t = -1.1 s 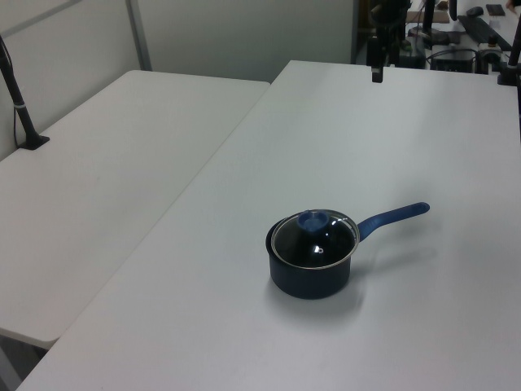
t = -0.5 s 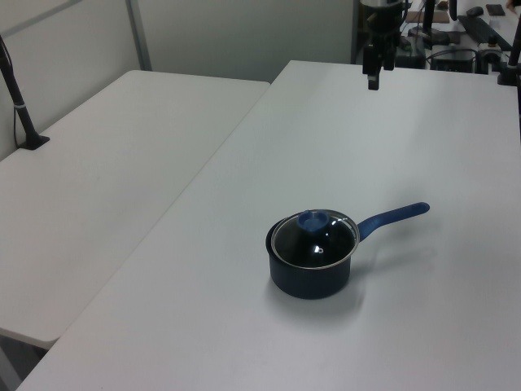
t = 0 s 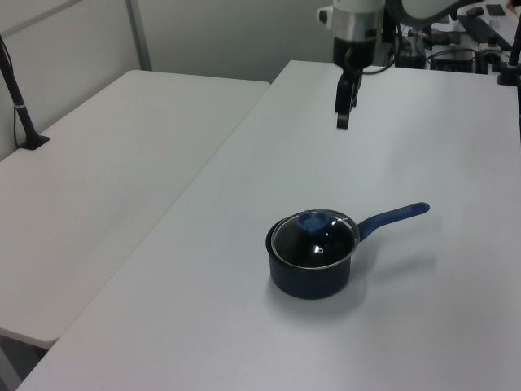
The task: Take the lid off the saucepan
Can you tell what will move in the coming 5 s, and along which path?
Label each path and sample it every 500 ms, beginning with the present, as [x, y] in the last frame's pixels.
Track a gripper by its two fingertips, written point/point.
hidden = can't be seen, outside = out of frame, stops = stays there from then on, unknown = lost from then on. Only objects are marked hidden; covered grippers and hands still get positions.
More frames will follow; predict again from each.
glass lid with blue knob: [315, 238] [315, 238] [315, 238] [315, 238] [314, 237] [312, 235] [314, 209] [328, 176] [349, 189] [354, 194] [358, 188]
gripper: [351, 108]/[343, 128] [323, 175]/[320, 200] [314, 200]/[311, 226] [315, 212]/[312, 236] [315, 214]/[312, 237] [314, 217]/[311, 234] [314, 187]/[310, 203] [331, 149]/[328, 163] [349, 174]/[347, 189] [359, 176]/[356, 190] [363, 168]/[358, 185]

